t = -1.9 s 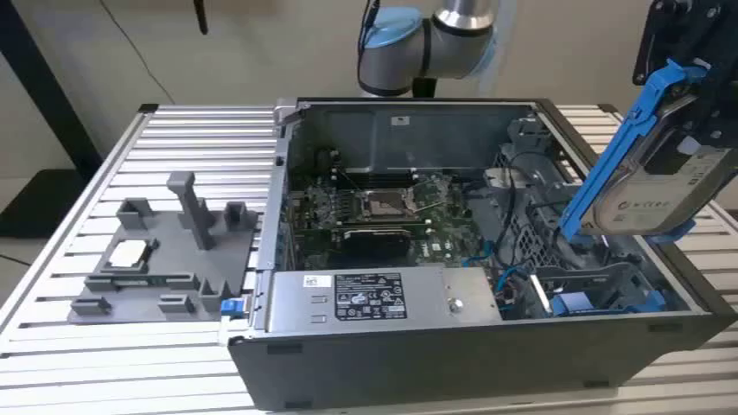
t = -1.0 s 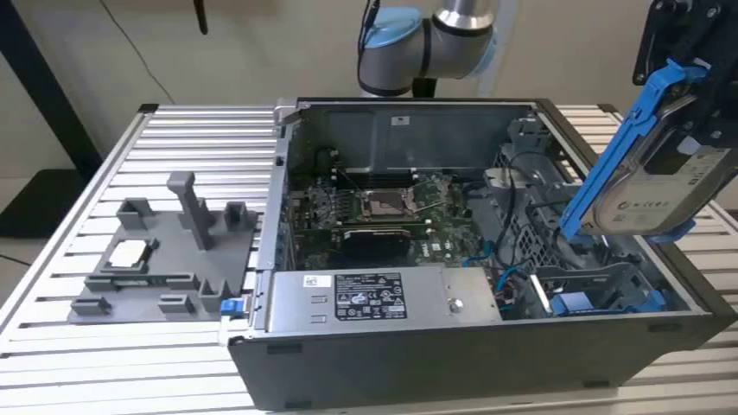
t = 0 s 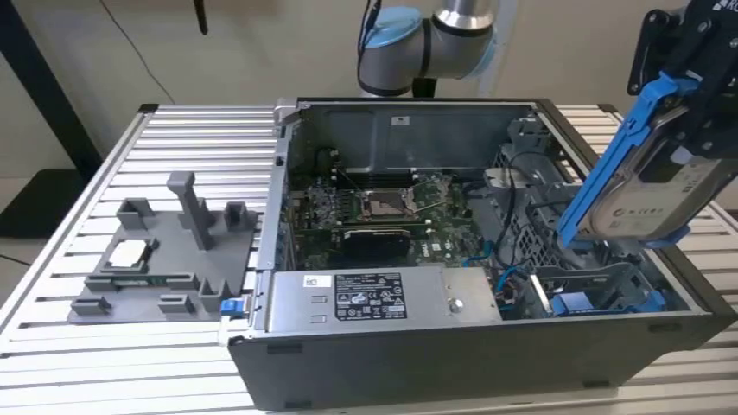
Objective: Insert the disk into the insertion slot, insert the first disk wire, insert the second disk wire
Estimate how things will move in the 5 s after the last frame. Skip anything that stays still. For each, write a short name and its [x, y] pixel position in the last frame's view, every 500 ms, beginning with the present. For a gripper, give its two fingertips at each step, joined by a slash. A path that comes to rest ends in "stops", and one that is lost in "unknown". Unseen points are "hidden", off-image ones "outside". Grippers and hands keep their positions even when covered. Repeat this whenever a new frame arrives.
hard disk in blue caddy: [662, 171] [656, 180] [651, 189] [647, 195] [643, 202] [639, 209] [632, 219] [627, 226] [624, 231] [620, 236] [616, 241]
gripper: [633, 160]/[651, 178] [627, 169]/[645, 187] [623, 176]/[639, 195] [618, 183]/[635, 202] [615, 190]/[631, 209] [613, 197]/[629, 215] [609, 208]/[624, 227] [606, 214]/[620, 233] [603, 218]/[617, 237] [600, 223]/[614, 242] [596, 230]/[609, 249]

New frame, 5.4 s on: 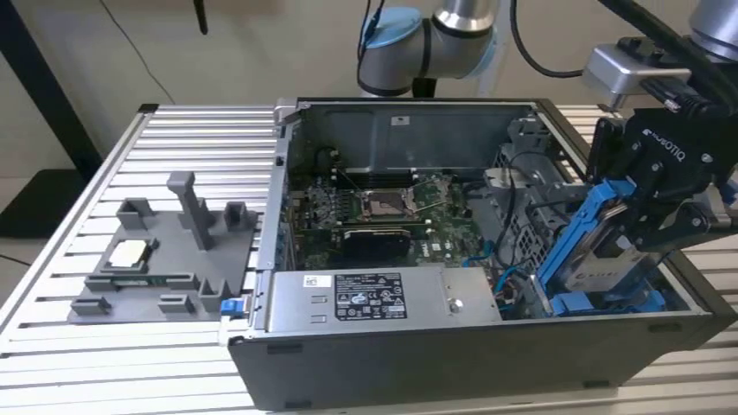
hard disk in blue caddy: [613, 246] [608, 254] [603, 262] [598, 271] [591, 283] [583, 295] stops
gripper: [592, 235]/[605, 254] [589, 240]/[602, 259] [588, 241]/[601, 260] [588, 241]/[601, 261] [587, 237]/[604, 262] [588, 229]/[606, 254] [587, 220]/[604, 244] [587, 212]/[604, 235] [583, 204]/[599, 227] [578, 198]/[593, 220] [576, 195]/[591, 217]

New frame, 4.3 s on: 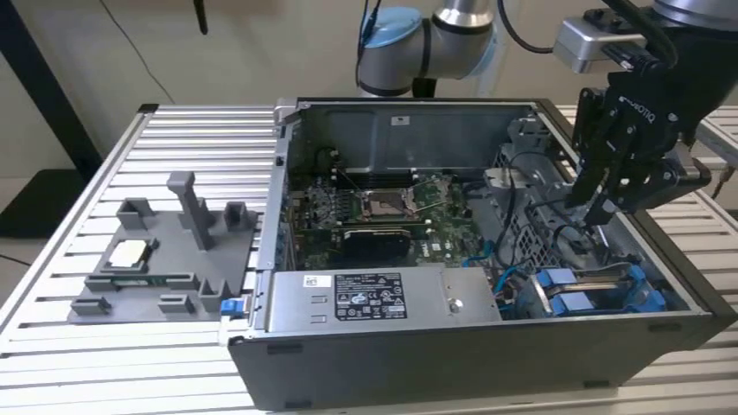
gripper: [580, 200]/[596, 222] [576, 197]/[591, 218] [577, 193]/[593, 214] [578, 190]/[593, 211] [575, 188]/[590, 209] [573, 188]/[588, 209] [571, 191]/[585, 211] [567, 192]/[582, 213] [568, 193]/[582, 214] [568, 193]/[582, 214] [572, 201]/[577, 207]

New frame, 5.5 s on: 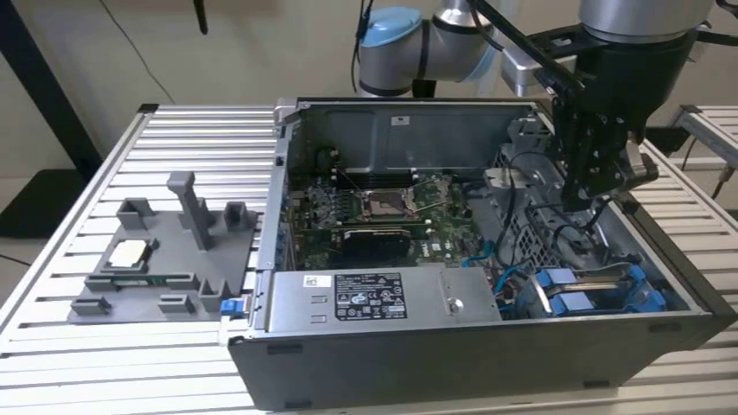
black disk wire: [557, 210] [557, 211] [558, 211] [559, 214] [561, 222] [565, 229] [570, 233] stops
gripper: [572, 201]/[577, 207] [572, 201]/[577, 207] [571, 202]/[576, 208] [572, 209]/[577, 215] [578, 223]/[583, 230] [587, 239]/[592, 247] [595, 250]/[600, 258] stops

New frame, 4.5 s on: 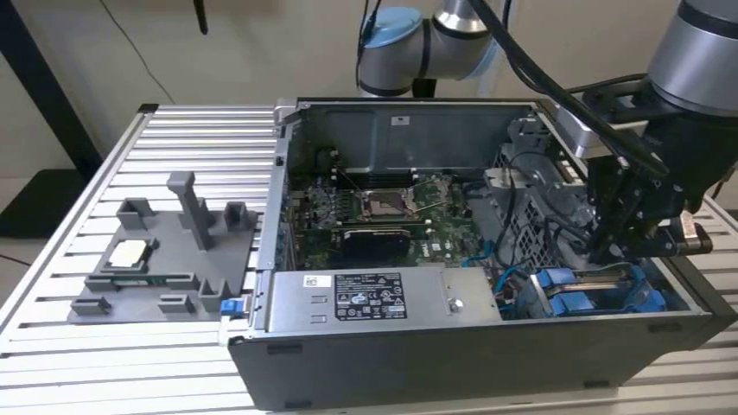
gripper: [599, 251]/[604, 259] [599, 251]/[605, 259] [600, 251]/[605, 259] [603, 251]/[608, 259] [601, 247]/[606, 255] [604, 250]/[609, 258] [607, 254]/[612, 262] [609, 258]/[614, 266] stops

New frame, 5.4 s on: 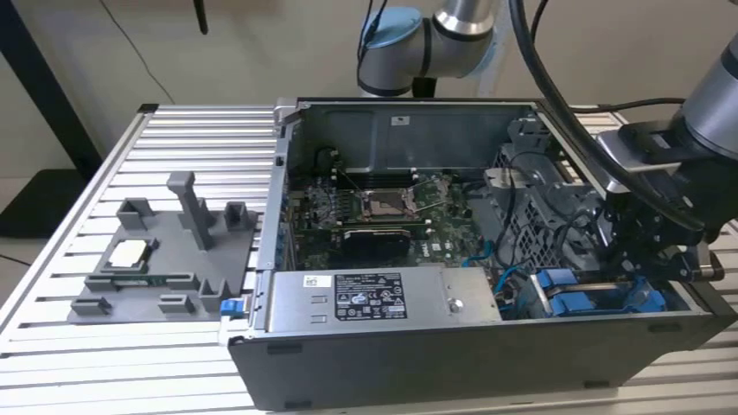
gripper: [611, 263]/[615, 271] [609, 266]/[613, 274] [605, 262]/[614, 279] [607, 254]/[619, 274] [612, 247]/[624, 266] [619, 235]/[631, 255] [624, 222]/[637, 242] [622, 209]/[634, 228] [618, 201]/[630, 219] [624, 196]/[636, 214] [630, 193]/[641, 211]

